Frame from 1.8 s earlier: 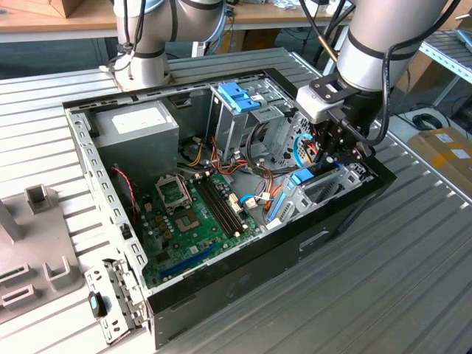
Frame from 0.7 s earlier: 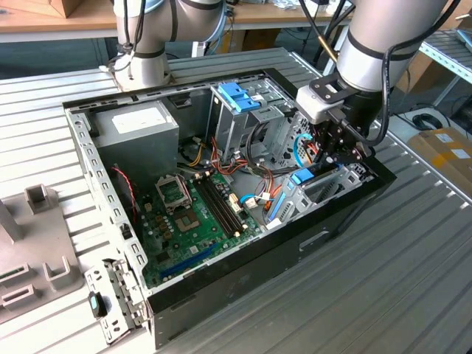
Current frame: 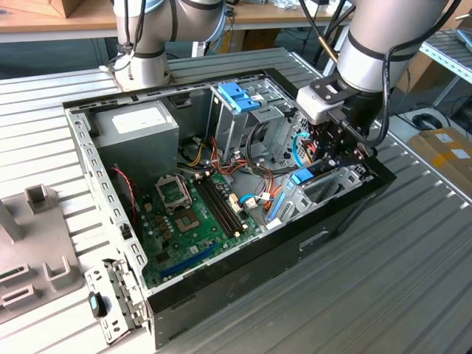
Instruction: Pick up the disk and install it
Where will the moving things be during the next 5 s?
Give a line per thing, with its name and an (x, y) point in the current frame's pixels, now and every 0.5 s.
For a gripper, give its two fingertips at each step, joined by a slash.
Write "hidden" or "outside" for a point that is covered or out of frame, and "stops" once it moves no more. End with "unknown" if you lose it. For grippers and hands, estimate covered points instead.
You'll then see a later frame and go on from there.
gripper: (321, 157)/(328, 166) (325, 150)/(333, 158) (328, 151)/(330, 153) (334, 150)/(334, 151) (329, 153)/(329, 153) (325, 155)/(325, 155) (326, 156)/(326, 156) (330, 158)/(330, 158) (329, 161)/(329, 162) (330, 163)/(330, 163) (334, 156)/(334, 156)

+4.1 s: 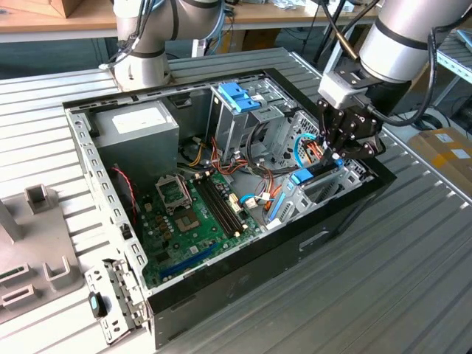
gripper: (329, 162)/(329, 162) (329, 162)/(329, 163) (335, 154)/(335, 155) (340, 152)/(340, 152) (340, 148)/(340, 148) (337, 144)/(337, 144) (341, 149)/(341, 149) (340, 155)/(340, 155) (334, 159)/(334, 159) stops

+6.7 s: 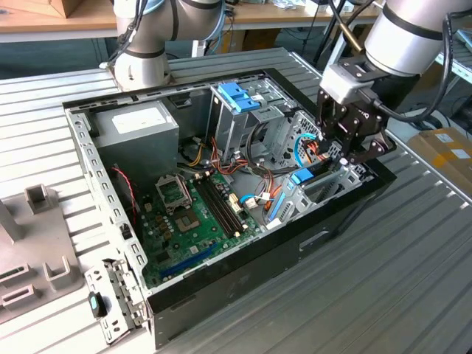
gripper: (324, 152)/(336, 166) (320, 150)/(332, 164) (314, 152)/(327, 166) (310, 150)/(322, 164) (305, 145)/(316, 159) (303, 143)/(315, 156) (308, 142)/(320, 155) (311, 137)/(323, 150) (312, 136)/(324, 149) (313, 133)/(326, 146) (317, 131)/(329, 144)

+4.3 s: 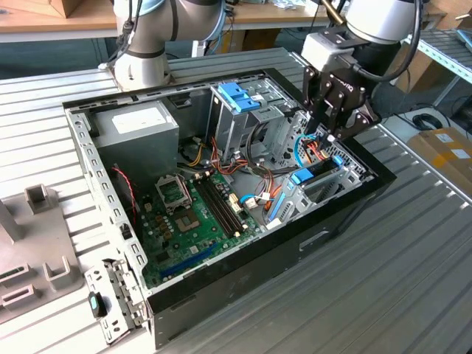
gripper: (312, 133)/(325, 146) (316, 131)/(329, 144) (317, 132)/(329, 145) (316, 133)/(329, 145) (316, 133)/(328, 145) (316, 133)/(328, 145) (318, 135)/(327, 144) (321, 138)/(323, 141) stops

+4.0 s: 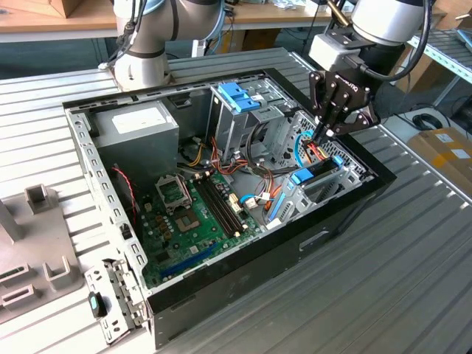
gripper: (321, 138)/(323, 141) (321, 138)/(323, 141) (322, 140)/(325, 142) (323, 141)/(326, 144) (322, 143)/(324, 145) (322, 144)/(325, 147) (323, 146)/(326, 148) (324, 147)/(326, 150) (325, 150)/(328, 152) (327, 152)/(329, 155) (324, 149)/(327, 152)

